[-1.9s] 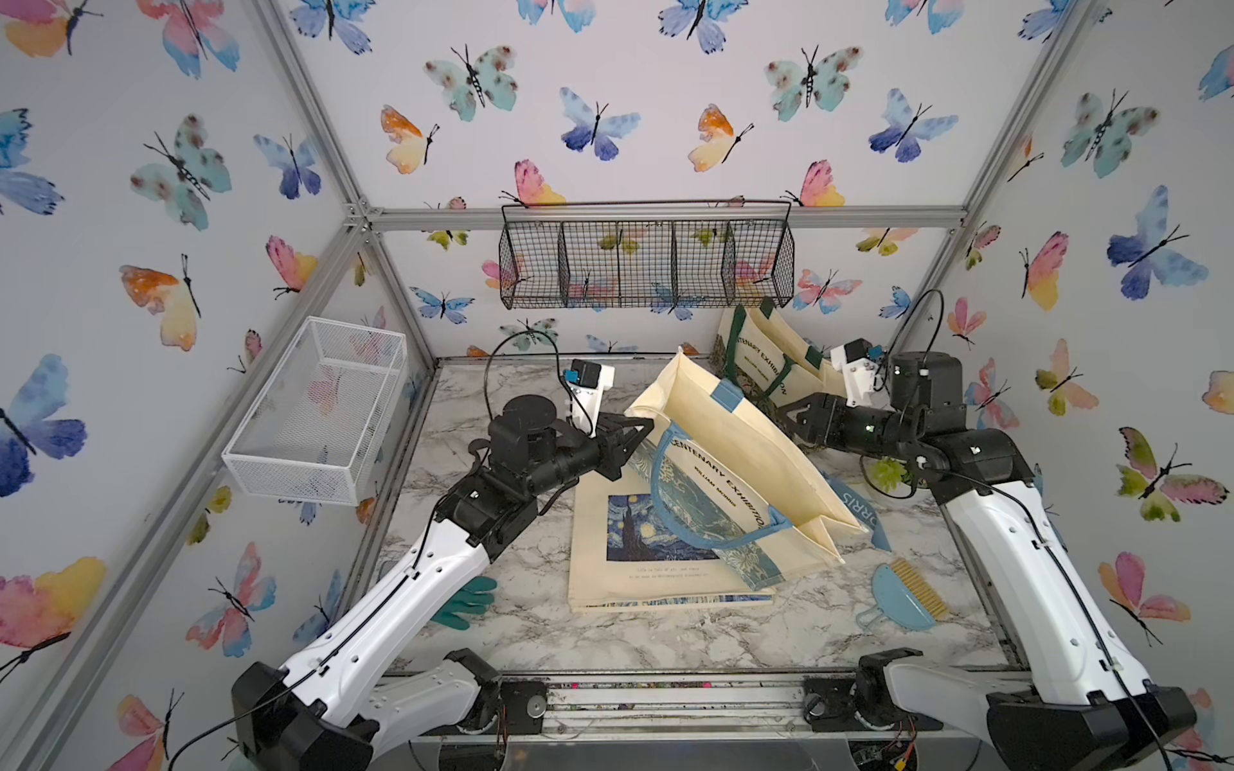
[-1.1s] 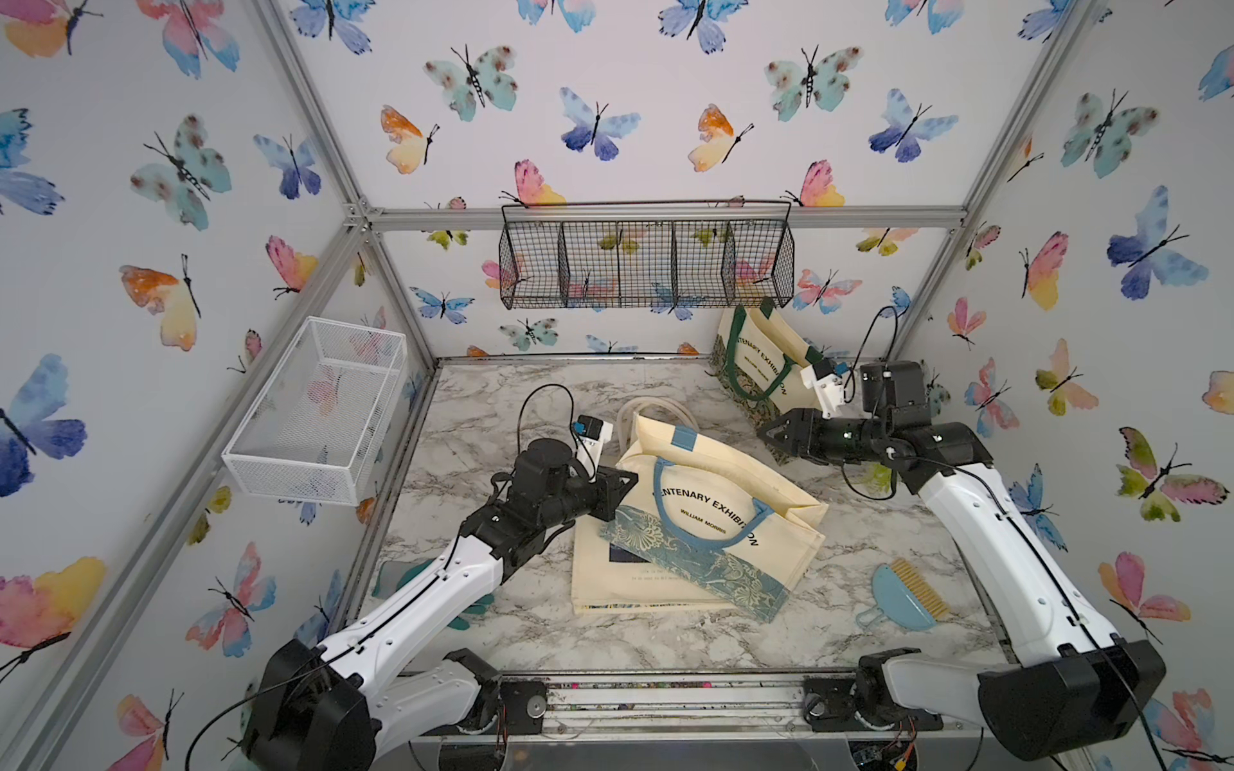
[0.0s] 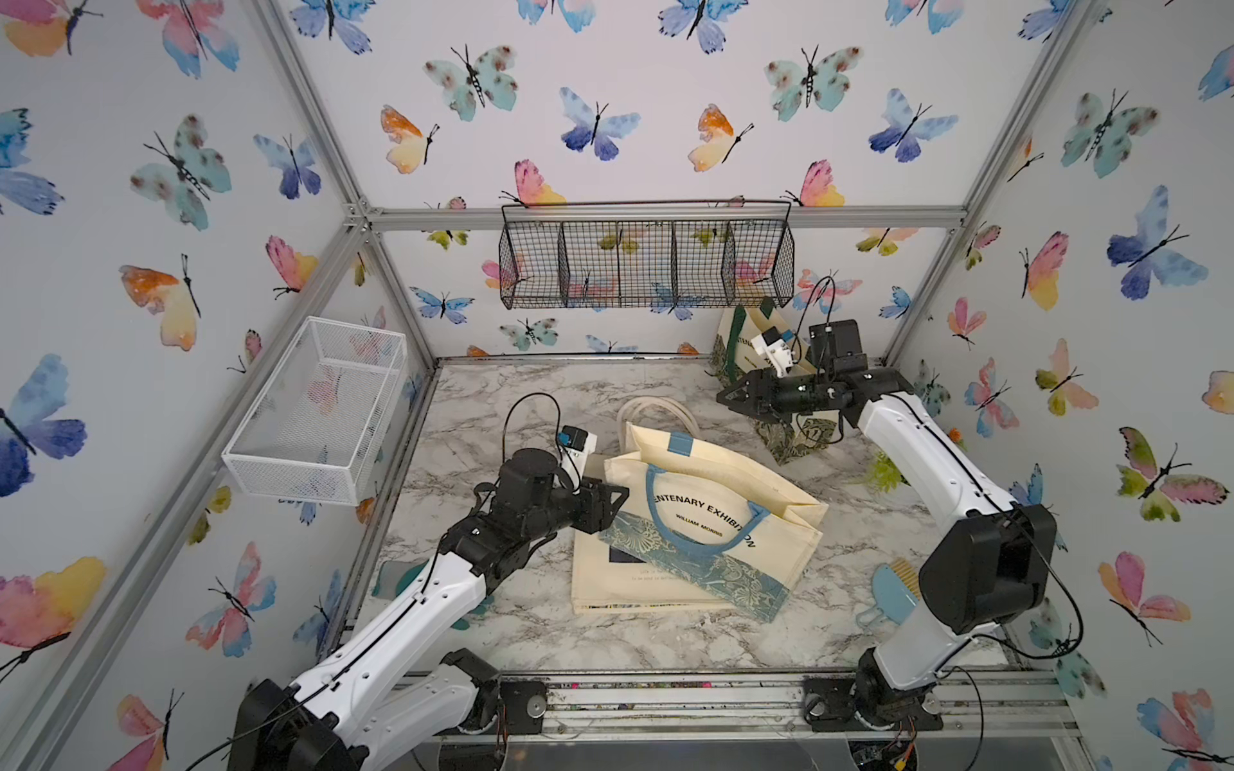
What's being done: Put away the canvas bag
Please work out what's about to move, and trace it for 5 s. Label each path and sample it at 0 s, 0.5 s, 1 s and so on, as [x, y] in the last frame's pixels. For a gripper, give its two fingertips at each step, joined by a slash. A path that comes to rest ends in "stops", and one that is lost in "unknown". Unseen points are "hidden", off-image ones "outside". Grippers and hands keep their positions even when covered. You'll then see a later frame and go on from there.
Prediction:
canvas bag with blue handles: [713, 520] [713, 520] [709, 529] [708, 532] [708, 533] [708, 534] [713, 534] [729, 551] [717, 553] [706, 555] [704, 563]
robot's left gripper: [601, 483]/[627, 491] [595, 482]/[620, 489] [594, 477]/[617, 482] [600, 473]/[622, 478] [602, 473]/[623, 477] [602, 471]/[623, 476] [601, 468]/[622, 474] [611, 463]/[627, 487] [641, 484]/[644, 519] [649, 509]/[649, 512] [647, 517]/[647, 520]
robot's right gripper: [717, 395]/[727, 402] [646, 415]/[656, 417] [626, 443]/[637, 444] [625, 450]/[638, 449] [612, 459]/[629, 453] [616, 466]/[633, 458] [625, 461]/[627, 460] [664, 475]/[665, 474] [658, 502]/[659, 500] [651, 494]/[651, 492] [644, 497]/[646, 491]

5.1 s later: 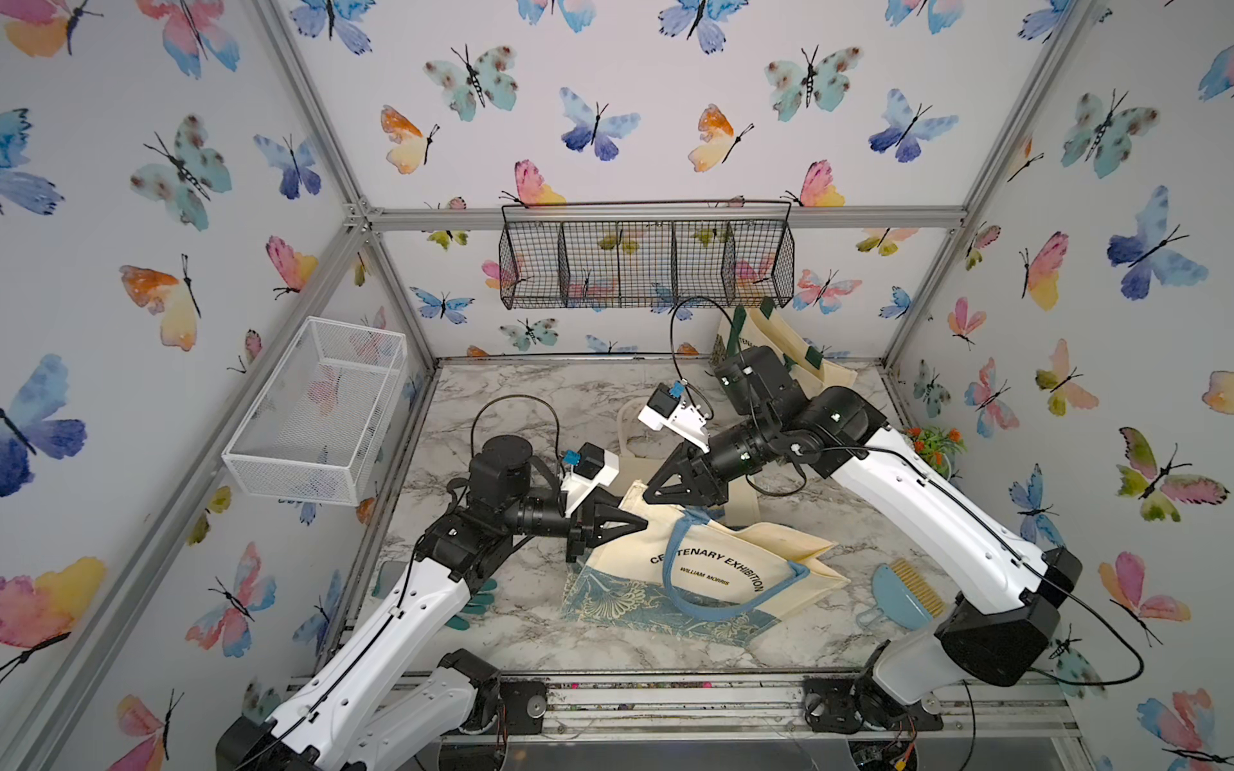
canvas bag with blue handles: [704, 565] [702, 574] [706, 574] [712, 547] [722, 520] [737, 508] [738, 513] [727, 529] [720, 546] stops
robot's left gripper: [647, 520]/[647, 523] [647, 528]/[647, 531] [647, 520]/[649, 542] [648, 517]/[649, 525] [643, 513]/[648, 537] [642, 523]/[643, 526] [640, 514]/[646, 528] [654, 487]/[661, 505] [658, 502]/[659, 504] stops
robot's right gripper: [643, 501]/[644, 496] [636, 525]/[637, 518] [635, 517]/[636, 514] [651, 473]/[652, 470] [675, 441]/[677, 439] [687, 433]/[690, 431] [687, 432]/[689, 429] [668, 455]/[670, 453] [665, 481]/[669, 475] [666, 506]/[671, 494] [684, 505]/[687, 498]

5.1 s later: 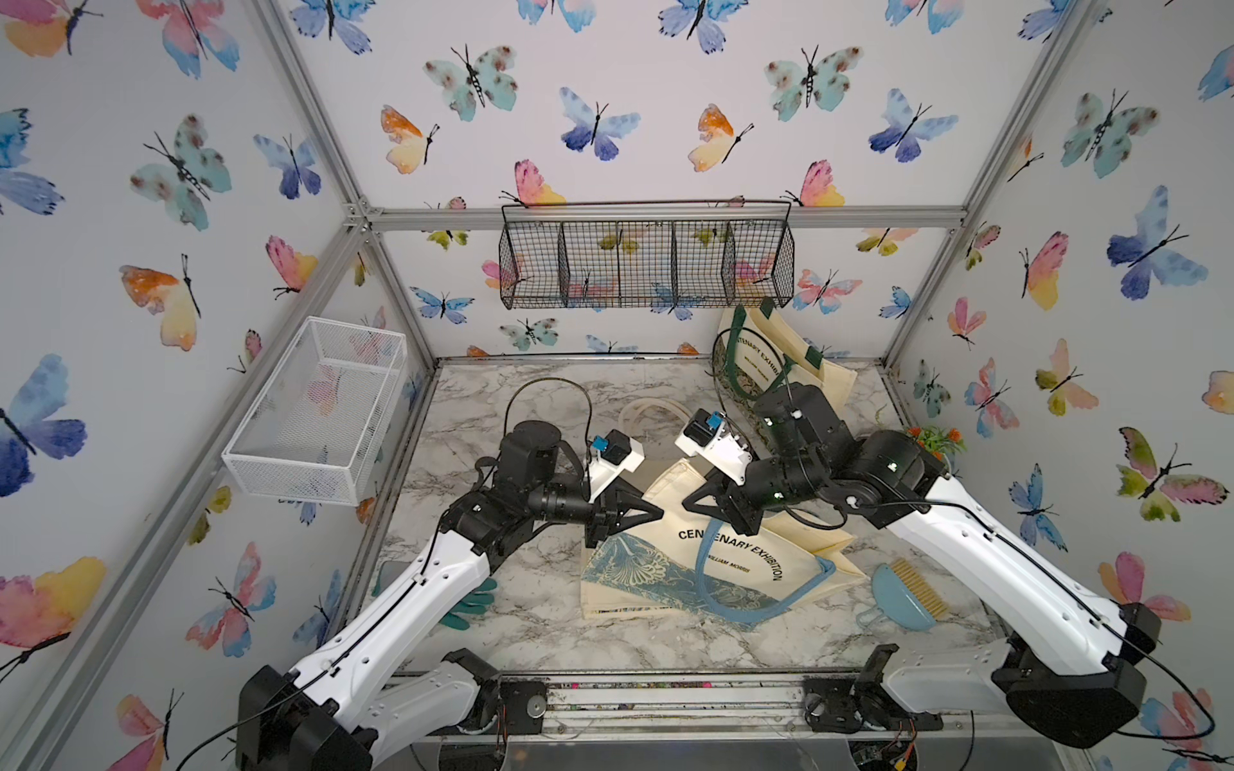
canvas bag with blue handles: [721, 555] [723, 561] [723, 561] [723, 561] [722, 561] [701, 550] [678, 527] [670, 514] [669, 511] [667, 507] [659, 503]
robot's left gripper: [660, 507]/[660, 509] [665, 476]/[668, 502] [676, 483]/[676, 502] [679, 490]/[679, 496] [681, 496]/[680, 498] [664, 486]/[664, 490] [625, 434]/[625, 438] [622, 422]/[622, 426] [623, 419]/[623, 422] stops
robot's right gripper: [685, 504]/[686, 500] [684, 519]/[685, 515] [677, 516]/[679, 513] [675, 516]/[676, 512] [673, 518]/[674, 514] [674, 530]/[677, 517] [695, 554]/[699, 539] [712, 562]/[719, 543] [725, 575]/[733, 555] [732, 566]/[745, 547] [737, 580]/[751, 558]

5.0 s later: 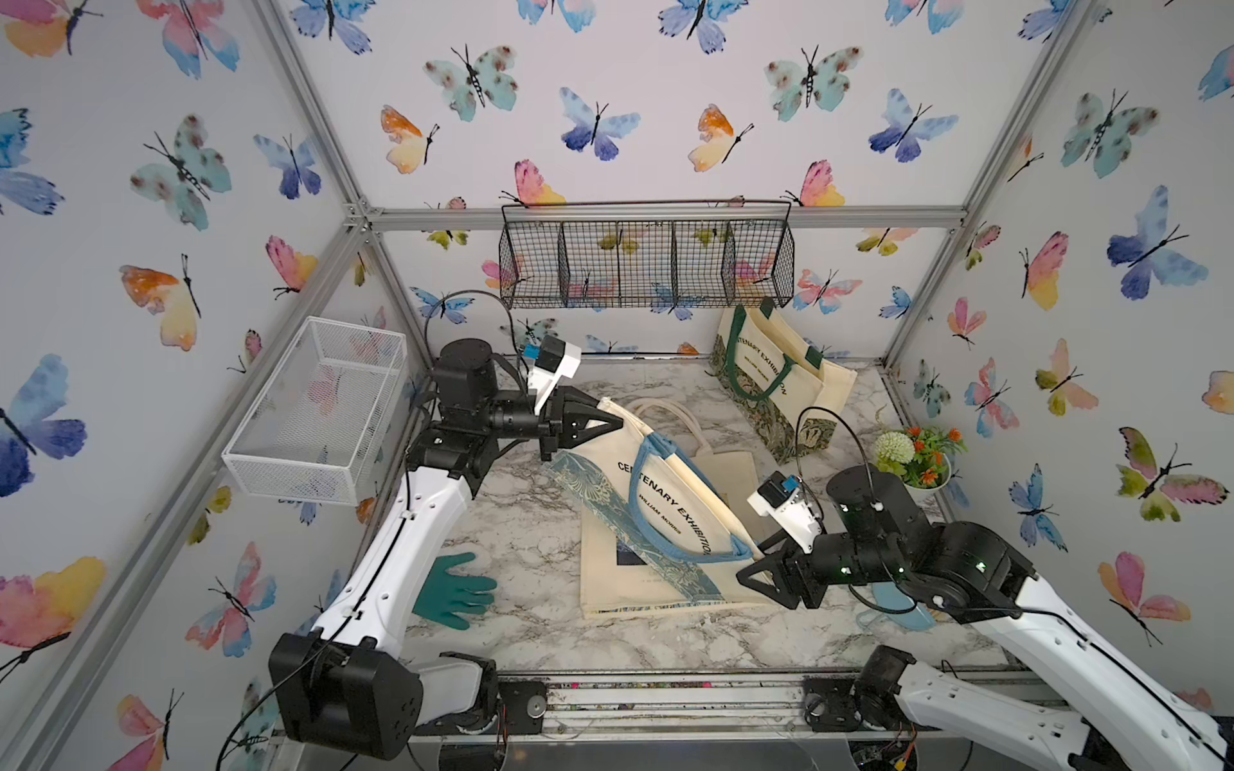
canvas bag with blue handles: [659, 503] [663, 503] [678, 497] [672, 455] [684, 444] [684, 439] [683, 446] [719, 535] [735, 574] [741, 575] [749, 572]
robot's left gripper: [618, 411]/[618, 414] [615, 404]/[616, 408] [550, 353]/[569, 356] [645, 416]/[669, 438] [648, 443]/[674, 476] [636, 439]/[665, 470] [629, 448]/[631, 450] [650, 499]/[652, 502] [662, 523]/[663, 526] [674, 517]/[674, 521] [689, 510]/[690, 513]
robot's right gripper: [737, 580]/[751, 558] [744, 564]/[747, 560] [759, 536]/[763, 533] [695, 454]/[700, 456] [688, 428]/[692, 432] [684, 419]/[688, 423] [670, 404]/[689, 417] [734, 457]/[765, 413] [749, 558]/[752, 486] [728, 573]/[726, 512] [727, 564]/[730, 508]

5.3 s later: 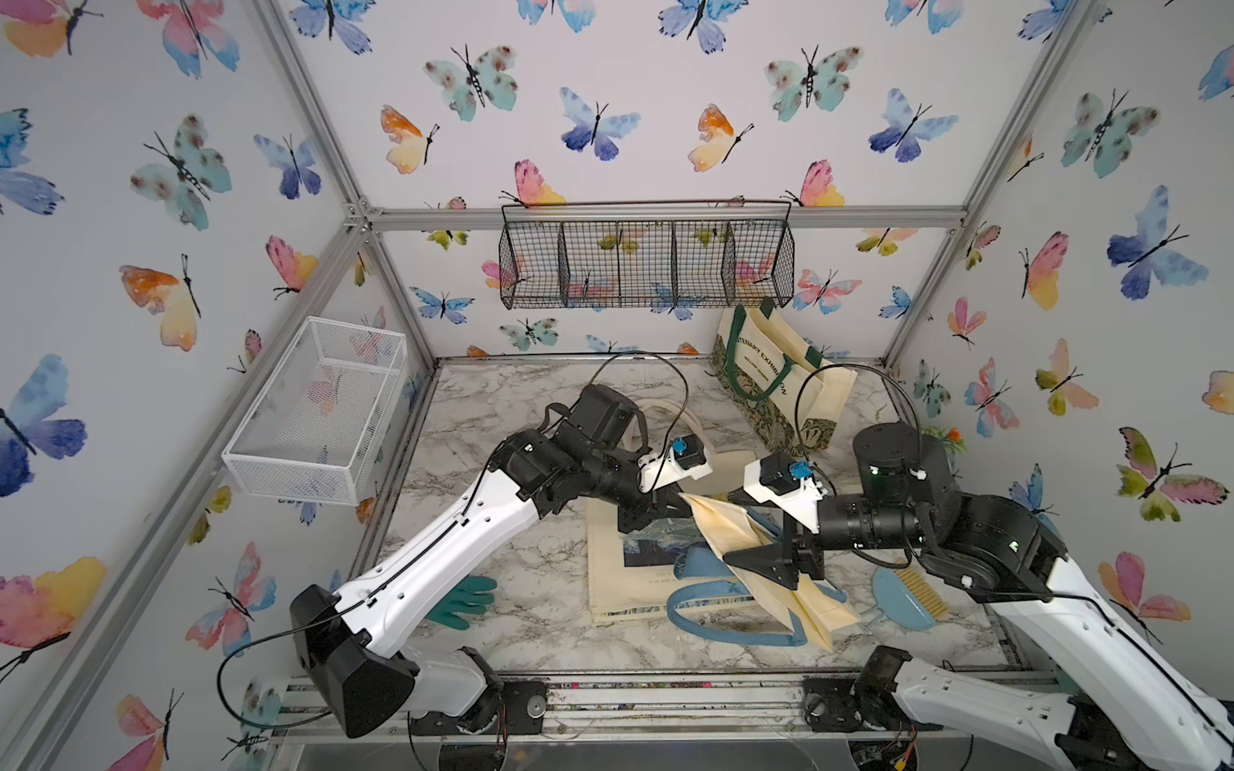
canvas bag with blue handles: [754, 571] [753, 572] [755, 569] [764, 562] [770, 550] [765, 545] [760, 555] [759, 562] [759, 560] [764, 549] [765, 571]
robot's right gripper: [724, 558]/[732, 500] [727, 571]/[735, 504] [726, 561]/[737, 496] [724, 525]/[745, 473] [733, 481]/[734, 479] [720, 477]/[721, 475] [704, 487]/[705, 485] [711, 513]/[711, 511] [714, 483]/[715, 482] [707, 482]/[727, 452] [713, 534]/[725, 479]

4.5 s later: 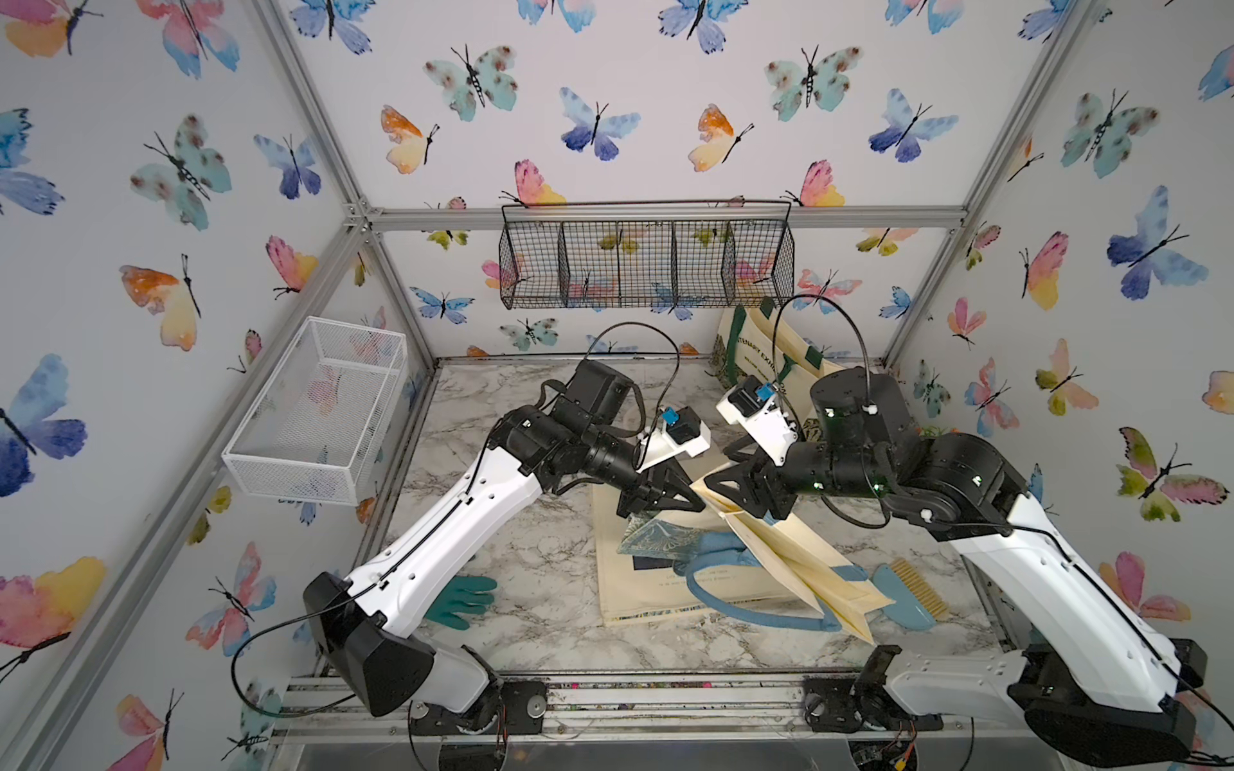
canvas bag with blue handles: [764, 549] [765, 571] [767, 567] [766, 560] [764, 556] [768, 555] [779, 550] [787, 527] [784, 509] [760, 502] [744, 496]
robot's left gripper: [703, 502]/[703, 504] [702, 512]/[701, 514] [704, 508]/[704, 510] [705, 505]/[705, 507] [704, 505]/[704, 508] [713, 492]/[710, 513] [719, 486]/[719, 488] [692, 500]/[696, 513] [689, 512]/[690, 515] [683, 535]/[684, 538] [692, 502]/[694, 504]
robot's right gripper: [707, 482]/[727, 452] [713, 534]/[725, 479] [717, 550]/[726, 496] [734, 495]/[738, 487] [724, 503]/[729, 491] [723, 500]/[724, 496] [726, 466]/[729, 463] [738, 447]/[741, 444] [740, 437]/[743, 435] [688, 432]/[691, 429] [653, 431]/[655, 429]

